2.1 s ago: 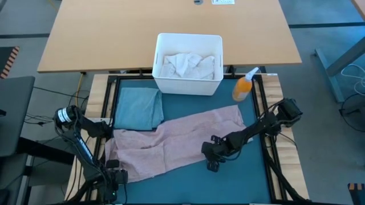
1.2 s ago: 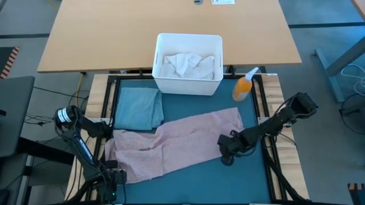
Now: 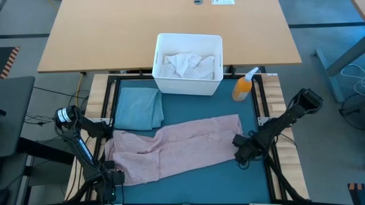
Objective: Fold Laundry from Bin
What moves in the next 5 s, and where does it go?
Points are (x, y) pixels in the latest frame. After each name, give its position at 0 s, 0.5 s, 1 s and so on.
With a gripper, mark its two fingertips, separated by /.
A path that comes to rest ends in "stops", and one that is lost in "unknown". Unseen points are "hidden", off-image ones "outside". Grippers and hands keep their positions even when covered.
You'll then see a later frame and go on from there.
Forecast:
robot's left gripper: (109, 183)/(109, 188) (109, 183)/(109, 188) (112, 182)/(112, 187) (134, 143)/(134, 148) (129, 140)/(130, 144) (122, 141)/(123, 145) stops
robot's right gripper: (243, 151)/(243, 151) (246, 155)/(247, 154) (233, 142)/(233, 141) (208, 127)/(208, 127) (209, 124)/(209, 124) (210, 121)/(210, 121) (231, 124)/(233, 123) (236, 127)/(243, 124) (235, 126)/(240, 124) (237, 125)/(239, 125) (242, 120)/(243, 119)

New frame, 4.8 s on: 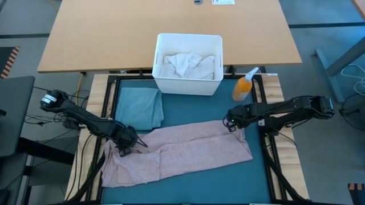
pink towel: (175, 152) (175, 150) (175, 150) (176, 149) (176, 149) (176, 149) (176, 148) (178, 148) (179, 147) (184, 150) (180, 153)
robot's left gripper: (124, 141)/(125, 145) (124, 141)/(125, 145) (124, 141)/(125, 145) (124, 141)/(125, 145) (124, 141)/(125, 145) (124, 141)/(125, 145) (124, 141)/(125, 144) (127, 136)/(128, 140) (126, 139)/(127, 143) (131, 144)/(132, 148) (131, 153)/(132, 157)
robot's right gripper: (238, 124)/(239, 124) (244, 112)/(244, 112) (243, 118)/(247, 116) (234, 120)/(239, 118) (240, 118)/(240, 118) (236, 114)/(236, 114) (233, 122)/(233, 122) (228, 116)/(228, 116) (199, 133)/(199, 133) (213, 138)/(213, 137) (208, 137)/(209, 137)

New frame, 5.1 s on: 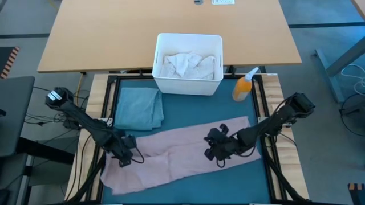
robot's left gripper: (129, 150)/(130, 154) (132, 156)/(132, 160) (130, 159)/(130, 163) (130, 152)/(130, 161) (127, 160)/(127, 167) (128, 167)/(128, 167) (128, 164)/(128, 169) (129, 164)/(128, 170) (128, 165)/(128, 167) (127, 158)/(127, 158) (123, 155)/(123, 156)

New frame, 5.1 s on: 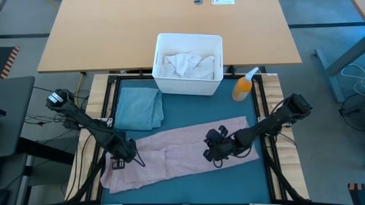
pink towel: (178, 153) (178, 152) (178, 152) (178, 152) (178, 152) (177, 151) (177, 150) (180, 148) (186, 143) (186, 144) (184, 147)
robot's left gripper: (123, 154)/(123, 156) (127, 139)/(127, 143) (159, 155)/(158, 160) (162, 155)/(160, 160) (162, 154)/(161, 160) (162, 155)/(160, 160) (163, 154)/(162, 159) (177, 152)/(176, 157) (196, 151)/(195, 155) (212, 145)/(212, 148) (166, 136)/(165, 139)
robot's right gripper: (204, 141)/(204, 140) (211, 137)/(211, 136) (233, 140)/(238, 137) (240, 140)/(251, 137) (239, 139)/(248, 136) (238, 136)/(239, 136) (237, 130)/(238, 130) (234, 122)/(235, 122) (231, 114)/(232, 114) (234, 116)/(234, 116) (221, 121)/(221, 121)

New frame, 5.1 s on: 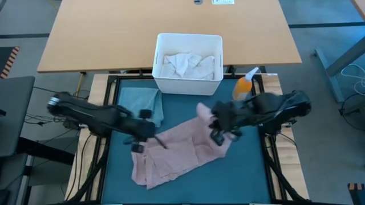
pink towel: (183, 148) (173, 153) (170, 153) stops
robot's left gripper: (155, 133)/(154, 136) (132, 127)/(132, 130) (132, 128)/(132, 131) (133, 129)/(132, 132) (148, 153)/(147, 155) (161, 176)/(160, 178) (162, 181)/(162, 184) (167, 182)/(166, 185) (167, 182)/(166, 185) (167, 182)/(165, 185) (163, 182)/(162, 185)
robot's right gripper: (209, 126)/(210, 126) (163, 145)/(163, 144) (146, 152)/(147, 150) (152, 154)/(154, 147) (194, 150)/(199, 144) (194, 149)/(194, 148) (207, 155)/(207, 155) (211, 161)/(211, 158) (210, 166)/(211, 156) (208, 162)/(209, 155) (207, 160)/(207, 155)

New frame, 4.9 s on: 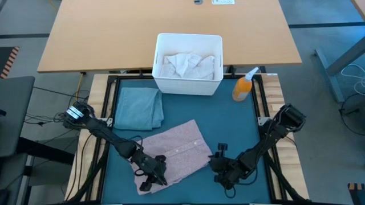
robot's left gripper: (165, 183)/(163, 186) (156, 194)/(154, 197) (155, 193)/(152, 197) (155, 190)/(152, 194) (151, 191)/(151, 191) (143, 198)/(143, 198) (154, 196)/(152, 198) (159, 189)/(153, 194) (155, 191)/(153, 192) (148, 194)/(148, 194) (150, 195)/(147, 198)
robot's right gripper: (207, 161)/(208, 156) (205, 157)/(206, 152) (204, 156)/(206, 151) (205, 157)/(206, 152) (210, 155)/(210, 154) (213, 159)/(213, 158) stops

